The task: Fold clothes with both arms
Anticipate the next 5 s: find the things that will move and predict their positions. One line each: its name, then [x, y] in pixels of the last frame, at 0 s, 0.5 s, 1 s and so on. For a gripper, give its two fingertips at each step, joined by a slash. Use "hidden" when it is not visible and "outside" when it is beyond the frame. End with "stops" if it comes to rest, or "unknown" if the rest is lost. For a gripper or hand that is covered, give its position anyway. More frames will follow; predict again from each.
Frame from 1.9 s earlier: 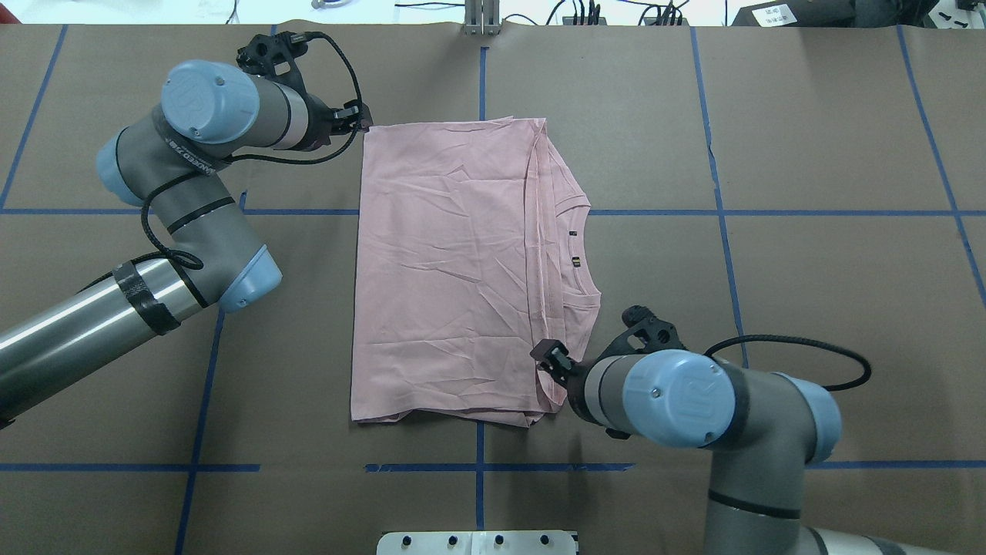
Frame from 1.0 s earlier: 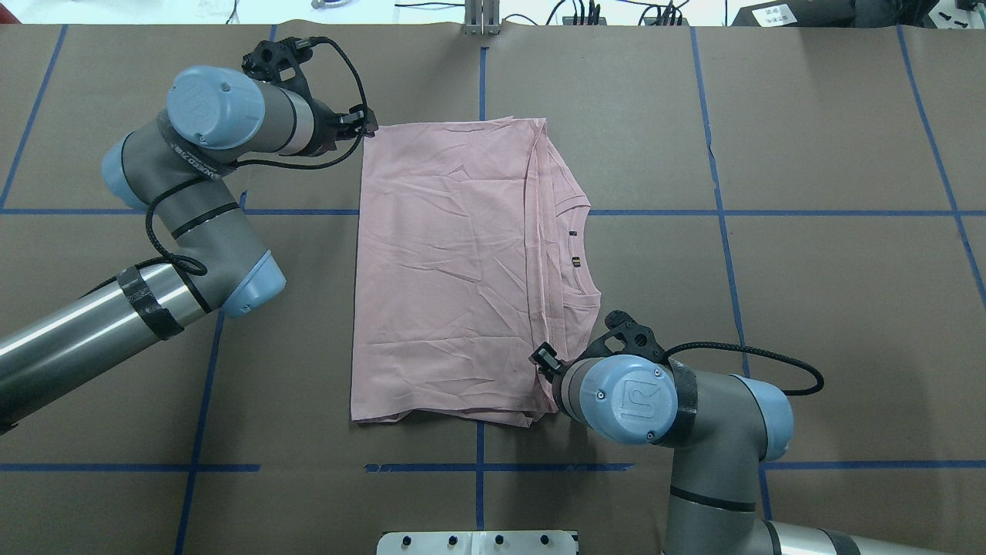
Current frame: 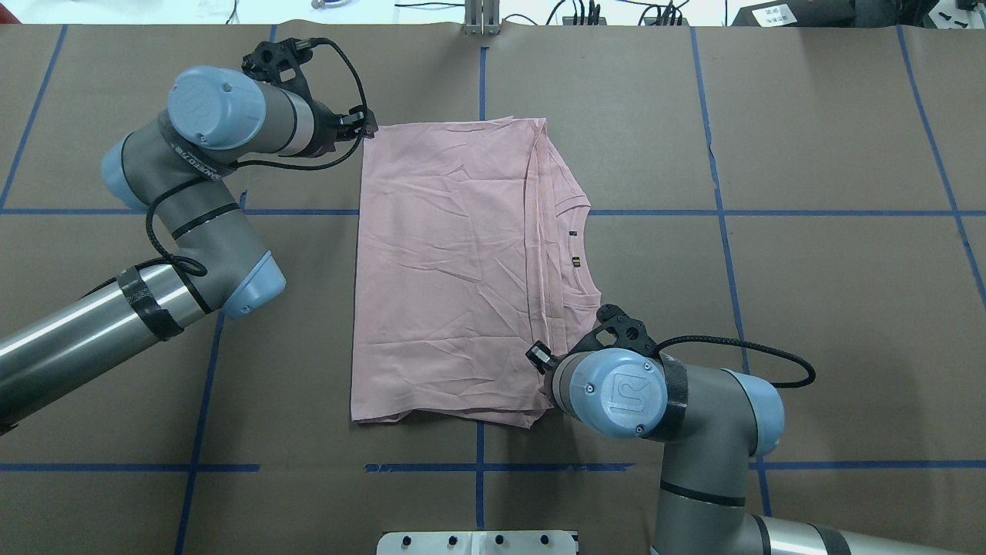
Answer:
pink T-shirt: [467, 270] [468, 269] [473, 280] [484, 304] [484, 304] [484, 305] [484, 305] [484, 305] [484, 305] [484, 311] [484, 294]
robot's left gripper: [336, 144]/[371, 132] [341, 147]/[376, 134] [379, 211]/[415, 195] [364, 306]/[403, 288] [363, 401]/[402, 379] [367, 436]/[404, 415] [365, 440]/[400, 421] [360, 444]/[391, 426] [365, 450]/[389, 436] [372, 453]/[373, 452] [385, 457]/[385, 457]
robot's right gripper: [552, 376]/[557, 382] [555, 369]/[556, 370] [563, 383]/[564, 384] [572, 408]/[573, 409] [573, 408]/[575, 410] [572, 410]/[574, 411] [571, 410]/[572, 411] [569, 410]/[571, 411] [569, 409]/[571, 411] [570, 408]/[571, 410] [582, 415]/[583, 417]

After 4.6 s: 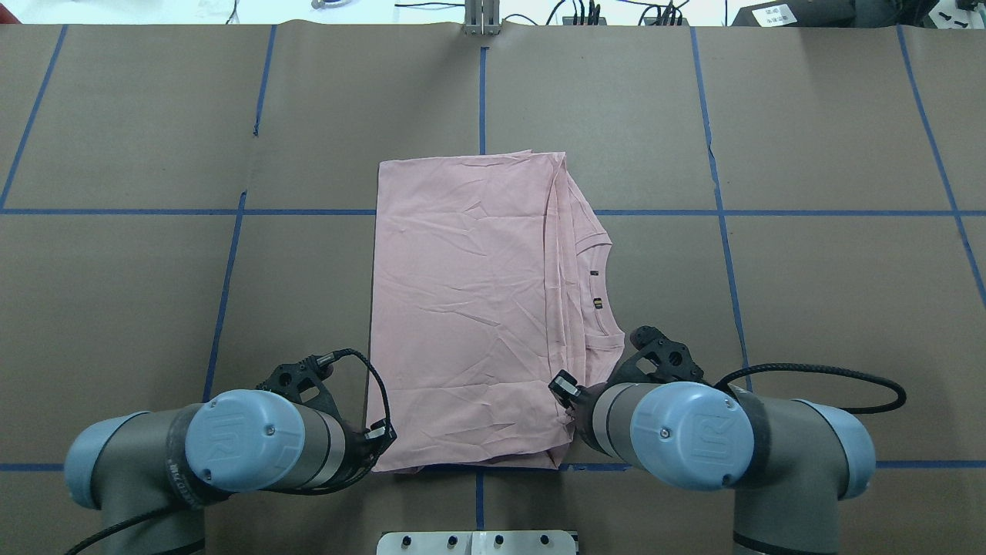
pink T-shirt: [484, 313] [484, 286] [484, 261] [487, 250] [482, 241] stops
robot's left gripper: [372, 456]/[373, 456] [389, 432]/[390, 432] [370, 271]/[371, 270] [375, 204]/[376, 203] [373, 179]/[373, 179] [364, 159]/[366, 159] [330, 147]/[376, 135] [288, 126]/[339, 116] [98, 90]/[150, 95] outside outside
robot's right gripper: [573, 409]/[574, 411] [583, 403]/[585, 405] [565, 277]/[567, 279] [551, 205]/[552, 207] [549, 183]/[550, 185] [545, 163]/[551, 171] [571, 95]/[604, 127] [639, 82]/[680, 119] [837, 72]/[884, 98] [948, 128]/outside outside

